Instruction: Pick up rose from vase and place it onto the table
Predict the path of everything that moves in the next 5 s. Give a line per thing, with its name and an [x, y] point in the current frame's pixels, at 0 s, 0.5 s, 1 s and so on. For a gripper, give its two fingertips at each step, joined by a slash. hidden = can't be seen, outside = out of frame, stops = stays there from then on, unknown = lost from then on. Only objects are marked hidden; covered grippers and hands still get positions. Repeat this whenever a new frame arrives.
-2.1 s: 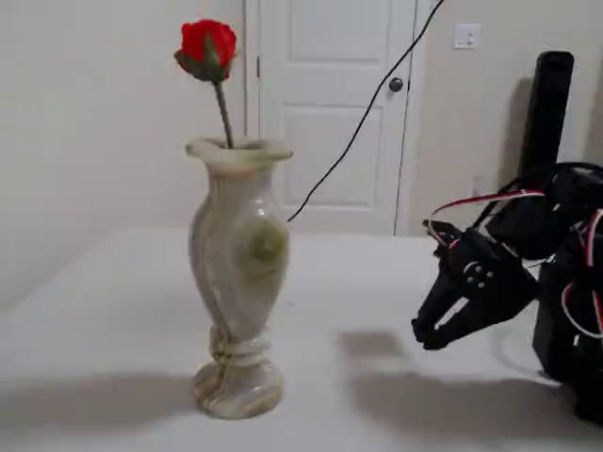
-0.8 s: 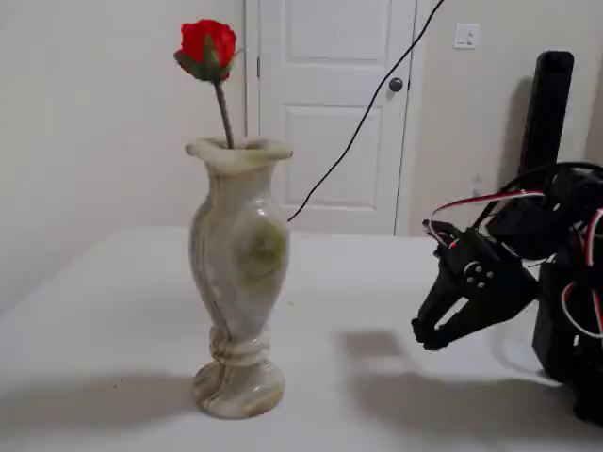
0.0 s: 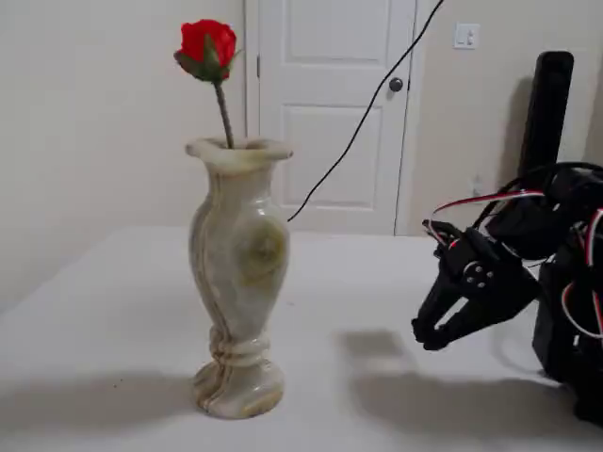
red rose with green stem: [225, 136] [225, 136] [225, 136] [225, 136] [225, 136] [239, 112] [262, 52] [319, 62] [384, 90] [379, 220] [361, 252]
gripper: [422, 345]/[421, 344] [398, 276]/[390, 275] [333, 88]/[324, 80] [254, 93]/[239, 81] [214, 100]/[198, 89] [211, 79]/[211, 78] outside outside [367, 80]/[367, 81] [365, 220]/[365, 221] [350, 230]/[346, 254]

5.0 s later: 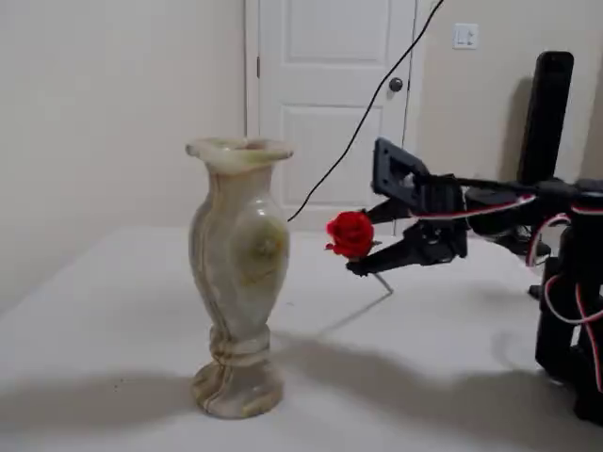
red rose with green stem: [361, 252] [337, 243] [318, 259] [301, 293] stops
gripper: [350, 230]/[346, 254] [309, 191]/[298, 220] [308, 192]/[290, 238] [298, 175]/[276, 224] [285, 139]/[264, 170] [345, 26]/[344, 25] [397, 121]/[397, 121] [395, 312]/[395, 312] [400, 331]/[399, 330] stops

